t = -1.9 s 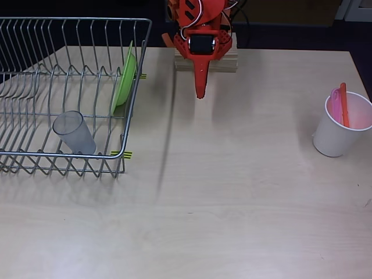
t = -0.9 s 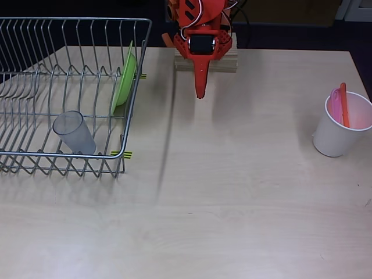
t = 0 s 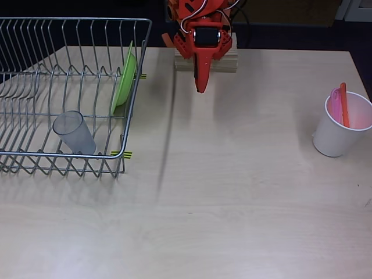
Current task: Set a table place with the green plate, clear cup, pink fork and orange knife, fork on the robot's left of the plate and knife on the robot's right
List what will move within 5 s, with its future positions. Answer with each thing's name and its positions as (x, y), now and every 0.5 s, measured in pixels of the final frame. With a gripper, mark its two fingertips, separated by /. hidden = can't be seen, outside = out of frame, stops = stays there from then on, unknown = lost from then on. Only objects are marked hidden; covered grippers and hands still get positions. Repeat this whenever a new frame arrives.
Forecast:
green plate: (124, 81) (124, 81) (124, 81) (124, 81) (124, 81) (122, 80) (118, 77) (113, 64) (101, 43) (143, 79) (185, 115)
gripper: (199, 92)/(199, 92) (195, 66)/(195, 66) (175, 59)/(174, 59) (151, 50)/(126, 41) (144, 54)/(123, 45) (133, 60)/(122, 56) (125, 65)/(120, 64) (120, 55)/(120, 54) (123, 12)/(123, 12) (201, 62)/(201, 62) (227, 106)/(227, 106)

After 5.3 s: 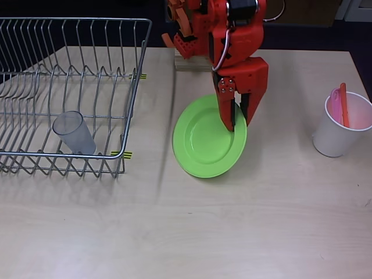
green plate: (210, 136) (213, 138) (217, 141) stops
gripper: (239, 126)/(239, 126) (266, 141)/(257, 142) (266, 137)/(235, 139) (277, 131)/(241, 135) (256, 105)/(217, 110) (156, 84)/(113, 81) (96, 97)/(34, 90) (104, 116)/(43, 114) (101, 130)/(46, 129) (99, 135)/(64, 134) (95, 136)/(68, 136)

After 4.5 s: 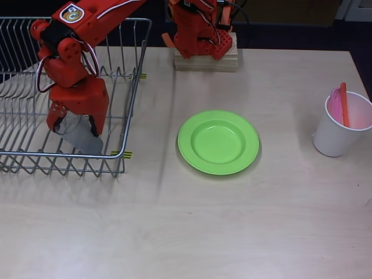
clear cup: (78, 133) (79, 133) (79, 101) (159, 114) (210, 164) (213, 176) (207, 178) (200, 182) (203, 186) stops
gripper: (99, 135)/(64, 134) (95, 136)/(68, 136) (92, 109)/(61, 109) (166, 97)/(132, 100) (224, 154)/(194, 160) (233, 174)/(204, 180) (223, 172)/(195, 176) (220, 179)/(185, 185) (224, 174)/(177, 180) (233, 166)/(188, 173) (241, 128)/(202, 126)

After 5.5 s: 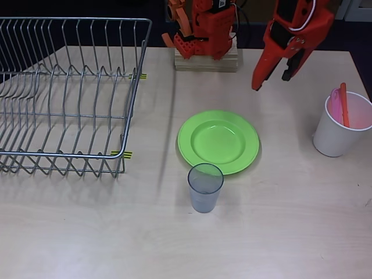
orange knife: (345, 113) (345, 113) (345, 113) (345, 113) (345, 113) (345, 114) (345, 115) (346, 89) (346, 63) (326, 56) (221, 119)
gripper: (287, 82)/(260, 90) (320, 83)/(346, 85) (319, 61)/(333, 74) (338, 69)/(350, 75) (335, 81)/(351, 87) (334, 88)/(347, 92) (336, 90)/(337, 90) (358, 79)/(358, 79) (360, 44)/(360, 44) (316, 15)/(316, 15) (221, 86)/(221, 86)

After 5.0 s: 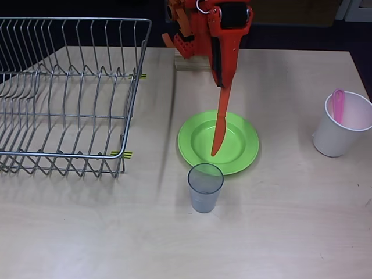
orange knife: (221, 119) (183, 128) (170, 144) (169, 146) (167, 145) (157, 149) stops
gripper: (221, 86)/(221, 86) (183, 101)/(183, 101) (171, 115)/(171, 115) (173, 116)/(173, 116) (175, 113)/(175, 113) (178, 109)/(178, 112) (194, 107)/(195, 108) (256, 87)/(259, 95) (297, 76)/(303, 84) (324, 75)/(334, 85) (335, 86)/(344, 93)

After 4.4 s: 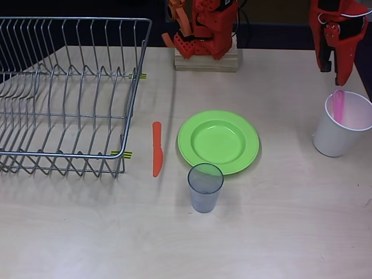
pink fork: (338, 119) (338, 119) (338, 119) (339, 120) (340, 121) (341, 119) (350, 108) (348, 102) (334, 102) (299, 135) (279, 155)
gripper: (321, 73)/(330, 82) (335, 84)/(344, 91) (338, 90)/(346, 95) (331, 94)/(337, 99) (331, 94)/(336, 98) (333, 90)/(338, 94) (343, 85)/(343, 85) (360, 50)/(360, 50) (331, 55)/(331, 55) (282, 119)/(282, 119) (269, 125)/(269, 125)

